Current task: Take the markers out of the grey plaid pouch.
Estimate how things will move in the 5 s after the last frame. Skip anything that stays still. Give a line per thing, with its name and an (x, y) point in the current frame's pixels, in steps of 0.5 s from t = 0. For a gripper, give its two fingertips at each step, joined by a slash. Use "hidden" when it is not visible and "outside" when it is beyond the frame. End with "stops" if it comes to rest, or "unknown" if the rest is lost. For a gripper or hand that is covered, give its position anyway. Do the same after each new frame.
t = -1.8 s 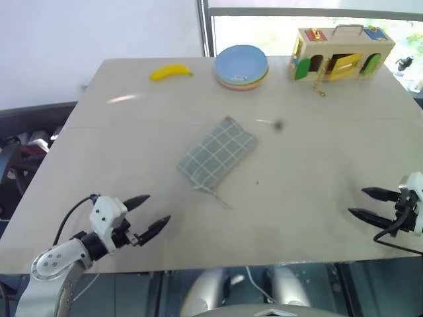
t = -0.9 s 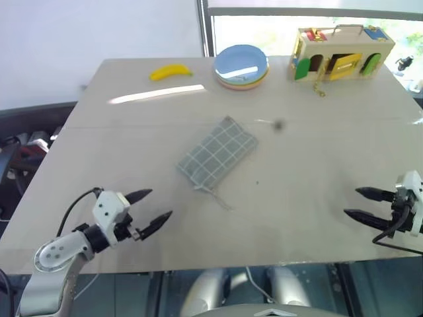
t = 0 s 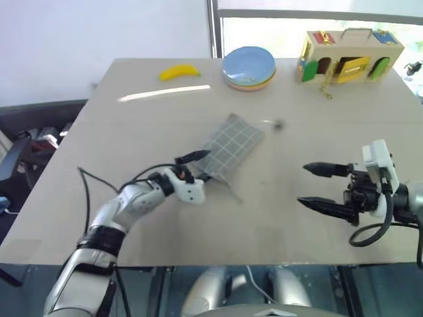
grey plaid pouch: (227, 149) (243, 141) (251, 145) (264, 151) (275, 152) (274, 152) (282, 160) (287, 175) (285, 193) (284, 199) (285, 199)
left gripper: (211, 151)/(217, 172) (233, 154)/(231, 161) (244, 160)/(242, 167) (252, 166)/(250, 172) (248, 167)/(247, 171) (247, 167)/(246, 171) (252, 169)/(252, 173) (257, 178)/(258, 182) (259, 192)/(260, 195) (260, 197)/(260, 200) (259, 198)/(260, 201)
right gripper: (303, 166)/(297, 199) (274, 167)/(262, 192) (281, 162)/(275, 175) (299, 153)/(299, 157) (332, 128)/(325, 136) (312, 127)/(307, 134) (289, 148)/(288, 154) (287, 172)/(285, 180) (281, 188)/(280, 197) (279, 195)/(278, 204) (279, 196)/(278, 204)

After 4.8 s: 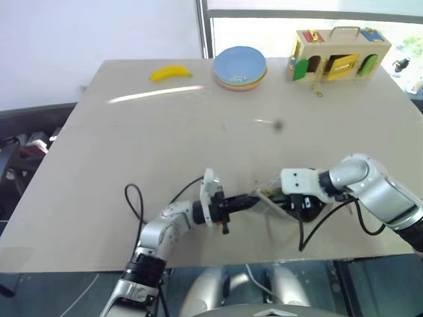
grey plaid pouch: (284, 199) (286, 198) (289, 196) (290, 194) (290, 193) (291, 192) (283, 184) (274, 174) (272, 173) (269, 170) (264, 167)
black marker with red cap: hidden hidden hidden hidden hidden hidden hidden hidden (319, 183) (345, 177) (344, 182)
green highlighter: (283, 198) hidden hidden hidden hidden hidden hidden hidden hidden (264, 184) hidden
left gripper: (259, 197)/(260, 200) (259, 199)/(259, 203) (258, 201)/(259, 206) (258, 202)/(259, 207) (259, 202)/(259, 206) (260, 201)/(260, 205) (255, 199)/(256, 204) (251, 197)/(252, 203) (250, 194)/(250, 198) (244, 190)/(244, 194) (243, 190)/(243, 193)
right gripper: (279, 196)/(278, 205) (280, 196)/(279, 204) (281, 197)/(280, 203) (283, 196)/(282, 201) (289, 194)/(288, 198) (294, 191)/(294, 195) (290, 186)/(290, 190) (286, 182)/(286, 187) (316, 181)/(315, 188) (343, 167)/(340, 182) (305, 145)/(297, 175)

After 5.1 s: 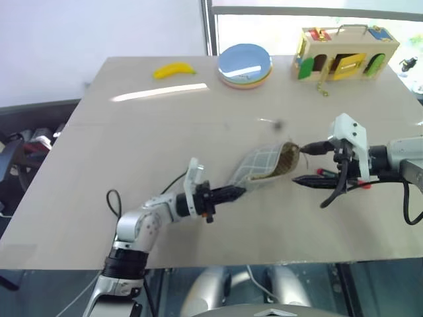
grey plaid pouch: (266, 164) (273, 169) (280, 173) (282, 174) (281, 175) (281, 183) (280, 190) (279, 187) (280, 182) (278, 176) (274, 169)
green highlighter: hidden hidden hidden hidden hidden hidden (283, 197) (282, 193) (283, 188) (284, 185) hidden
left gripper: (246, 188)/(246, 192) (249, 189)/(249, 193) (252, 191)/(252, 194) (254, 190)/(255, 193) (254, 185)/(255, 189) (252, 187)/(252, 192) (251, 193)/(252, 198) (252, 193)/(253, 197) (251, 189)/(251, 194) (248, 185)/(249, 190) (245, 179)/(246, 185)
right gripper: (299, 150)/(291, 180) (299, 157)/(295, 175) (299, 164)/(299, 171) (286, 171)/(286, 176) (278, 174)/(278, 179) (275, 180)/(277, 189) (273, 187)/(276, 201) (272, 184)/(275, 197) (275, 180)/(277, 190) (274, 174)/(275, 182) (270, 164)/(271, 173)

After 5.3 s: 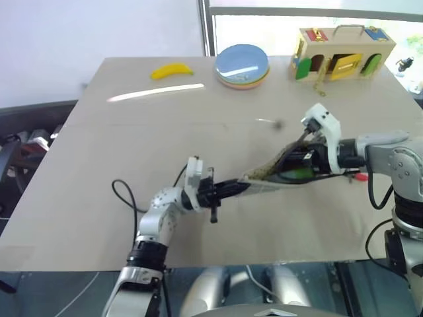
grey plaid pouch: (278, 168) (280, 172) (281, 172) (281, 173) (284, 182) (282, 183) (279, 182) (278, 181) (277, 178) (274, 172) (275, 173)
green highlighter: (291, 176) hidden hidden hidden (289, 186) (286, 186) (282, 186) (282, 184) (282, 183) hidden hidden
left gripper: (250, 181)/(250, 186) (249, 181)/(250, 185) (251, 181)/(251, 185) (253, 182)/(253, 186) (252, 187)/(252, 192) (252, 185)/(253, 193) (254, 184)/(256, 198) (251, 179)/(251, 188) (251, 177)/(250, 183) stops
right gripper: (279, 161)/(278, 170) (280, 169)/(277, 178) (277, 170)/(277, 179) (277, 169)/(278, 179) (280, 177)/(280, 190) (276, 178)/(277, 190) (272, 176)/(273, 189) (272, 175)/(273, 187) (272, 174)/(273, 185) stops

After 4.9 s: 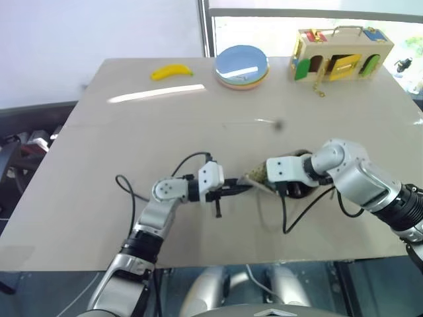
grey plaid pouch: (275, 174) (274, 169) (273, 168) (268, 166) (284, 173) (279, 177) (275, 180) (273, 179) stops
green highlighter: hidden hidden hidden hidden (292, 180) hidden hidden hidden hidden (280, 180) (278, 181)
left gripper: (252, 181)/(252, 186) (246, 173)/(246, 178) (242, 170)/(242, 174) (242, 172)/(242, 178) (258, 185)/(259, 190) (257, 189)/(257, 193) (255, 192)/(256, 195) (249, 189)/(249, 194) (248, 187)/(248, 191) (249, 185)/(250, 189) (251, 188)/(251, 192)
right gripper: (270, 175)/(273, 185) (280, 168)/(281, 176) (279, 164)/(282, 176) (264, 162)/(268, 173) (284, 172)/(284, 185) (276, 176)/(279, 186) (270, 178)/(275, 188) (273, 175)/(273, 185) (269, 174)/(269, 183) (267, 173)/(268, 183) (268, 174)/(270, 186)

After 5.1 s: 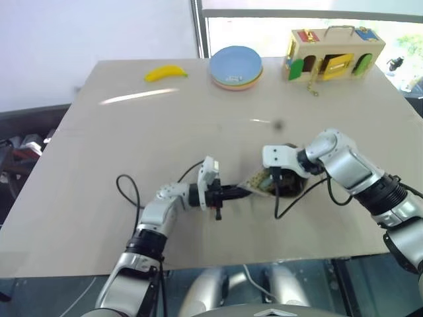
grey plaid pouch: (272, 176) (273, 177) (274, 179) (274, 179) (274, 173) (273, 168) (269, 160) (263, 135) (256, 138) (256, 141) (236, 143)
green highlighter: (278, 181) (281, 181) (284, 180) (285, 180) (281, 178) (276, 174) (262, 165) (272, 133) (284, 96) (291, 116) (319, 176)
left gripper: (251, 189)/(252, 193) (251, 188)/(251, 192) (251, 188)/(251, 191) (250, 187)/(250, 191) (245, 180)/(245, 186) (239, 173)/(240, 181) (241, 168)/(243, 174) (233, 154)/(234, 159) (232, 156)/(233, 160) (229, 158)/(231, 161) (208, 158)/(210, 162)
right gripper: (268, 174)/(270, 187) (270, 174)/(271, 185) (273, 174)/(271, 183) (275, 173)/(271, 182) (274, 171)/(271, 182) (272, 167)/(270, 182) (254, 156)/(252, 174) (268, 118)/(260, 135) (284, 82)/(278, 83) (288, 104)/(282, 106) (309, 160)/(305, 173)

